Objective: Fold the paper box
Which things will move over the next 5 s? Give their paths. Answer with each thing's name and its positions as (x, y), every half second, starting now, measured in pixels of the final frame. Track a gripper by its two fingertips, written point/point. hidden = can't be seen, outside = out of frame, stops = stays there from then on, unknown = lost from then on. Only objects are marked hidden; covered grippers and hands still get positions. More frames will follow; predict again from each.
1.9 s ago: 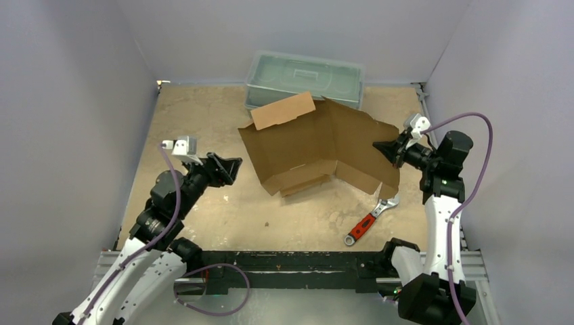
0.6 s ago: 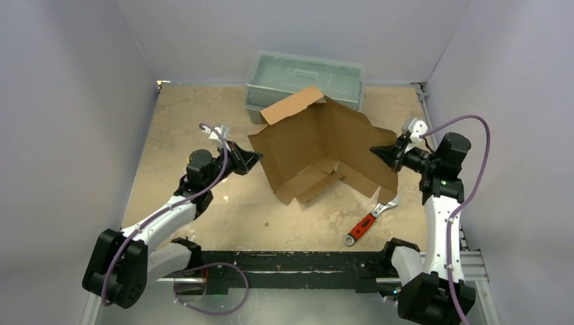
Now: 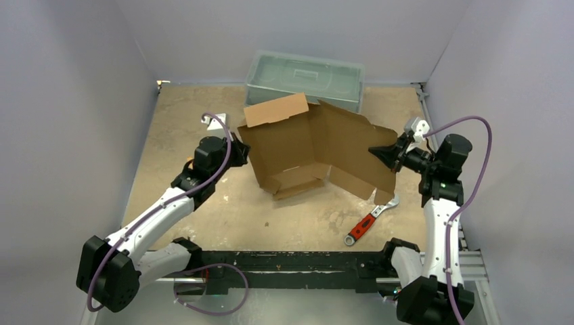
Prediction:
robot's left gripper: (248, 146)/(249, 146) (253, 143)/(254, 143) (250, 139)/(251, 139) (256, 138)/(258, 138) (257, 139)/(266, 140) (252, 137)/(270, 139) (241, 106)/(266, 117) (244, 94)/(267, 118) (262, 90)/(281, 115) (222, 132)/(237, 136) (245, 162)/(246, 162)

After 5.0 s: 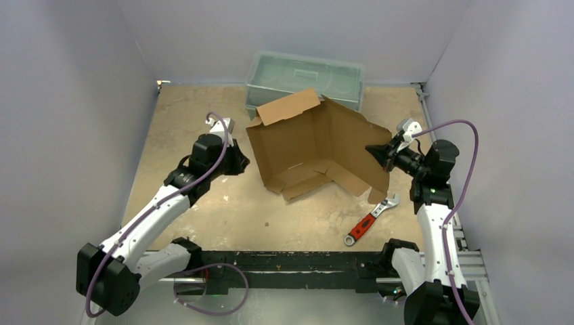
brown cardboard box: (317, 146) (317, 146) (317, 146) (317, 146) (314, 147) (311, 149) (308, 150) (307, 150) (307, 149) (304, 146) (299, 148)
robot's left gripper: (247, 160)/(248, 160) (261, 153)/(262, 153) (240, 148)/(241, 148) (263, 150)/(264, 150) (262, 148)/(263, 148) (259, 149)/(260, 149) (257, 154)/(259, 155) (256, 158)/(257, 158) (260, 160)/(261, 160) (263, 159)/(264, 159) (257, 167)/(258, 167)
robot's right gripper: (366, 145)/(366, 145) (366, 146)/(366, 146) (366, 146)/(366, 146) (364, 147)/(364, 147) (358, 152)/(358, 152) (355, 157)/(355, 157) stops

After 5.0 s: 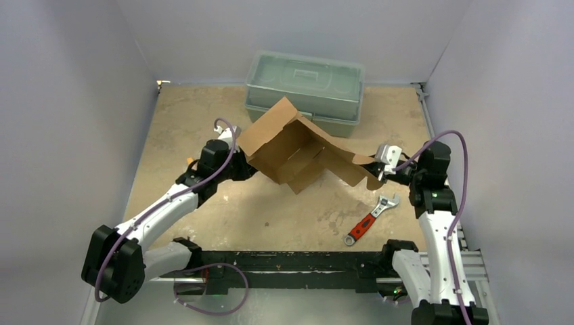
brown cardboard box: (299, 148) (299, 148) (300, 148) (301, 148) (301, 149) (302, 152) (300, 153) (301, 152) (301, 152) (304, 136) (304, 132)
robot's left gripper: (257, 168)/(258, 168) (254, 170)/(255, 170) (235, 158)/(246, 158) (244, 109)/(262, 122) (254, 114)/(268, 131) (251, 110)/(267, 130) (251, 118)/(266, 135) (253, 118)/(268, 137) (256, 119)/(270, 137) (254, 112)/(270, 128) (253, 118)/(267, 130)
robot's right gripper: (354, 160)/(354, 160) (354, 160)/(354, 160) (355, 158)/(355, 158) (355, 158)/(355, 158) (355, 158)/(355, 158) (353, 158)/(353, 158) (355, 152)/(355, 152) (356, 149)/(356, 149) (354, 148)/(354, 148) (357, 123)/(357, 123) (354, 125)/(354, 125)

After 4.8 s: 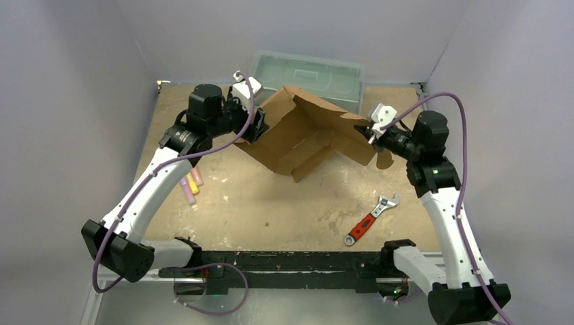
brown cardboard box: (304, 132) (303, 133) (299, 135) (293, 137) (286, 136) (283, 136) (280, 136) (278, 136) (278, 136) (283, 134) (283, 136)
robot's left gripper: (254, 112)/(269, 126) (249, 121)/(263, 132) (241, 124)/(256, 134) (231, 126)/(248, 135) (218, 126)/(239, 135) (216, 126)/(237, 134) (210, 124)/(233, 134) (210, 156)/(223, 157) (233, 165)/(234, 165) (248, 147)/(249, 146) (239, 154)/(241, 154)
robot's right gripper: (355, 125)/(355, 125) (347, 127)/(347, 127) (339, 132)/(339, 132) (325, 137)/(325, 137) (317, 136)/(317, 136) (311, 140)/(311, 140) stops

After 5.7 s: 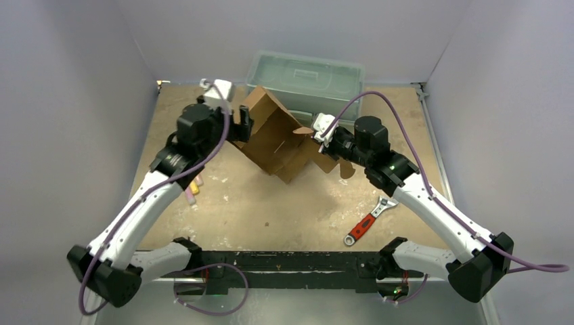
brown cardboard box: (283, 138) (284, 138) (284, 136) (281, 137) (286, 139) (298, 149) (309, 168) (310, 176) stops
robot's left gripper: (227, 113)/(253, 120) (233, 115)/(250, 124) (235, 110)/(239, 112) (233, 112)/(237, 114) (238, 124)/(242, 126) (246, 137)/(249, 139) (254, 160)/(257, 161) (252, 171)/(263, 174) (249, 174)/(266, 179) (249, 181)/(267, 185) (249, 190)/(268, 193)
robot's right gripper: (313, 138)/(313, 138) (312, 139)/(312, 139) (310, 142)/(310, 142) (305, 145)/(307, 139) (312, 143)/(320, 125) (322, 137)/(328, 125) (317, 138)/(317, 137) (312, 145)/(313, 145) stops

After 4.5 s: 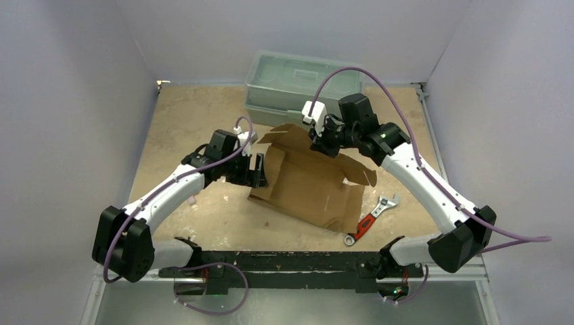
robot's left gripper: (249, 181)/(267, 185) (249, 189)/(268, 193) (252, 188)/(259, 190) (253, 180)/(266, 182) (263, 171)/(267, 172) (260, 177)/(262, 178) (257, 170)/(270, 170) (263, 170)/(264, 170) (259, 188)/(260, 188) (257, 190)/(259, 191) (255, 178)/(266, 179)
robot's right gripper: (312, 146)/(312, 146) (311, 146)/(311, 146) (311, 147)/(311, 146) (310, 149)/(310, 149) (310, 150)/(311, 149) (308, 150)/(313, 140) (310, 149)/(310, 149) (307, 155)/(311, 147) (308, 148)/(311, 142) (311, 126)/(311, 126) (309, 138)/(309, 138)

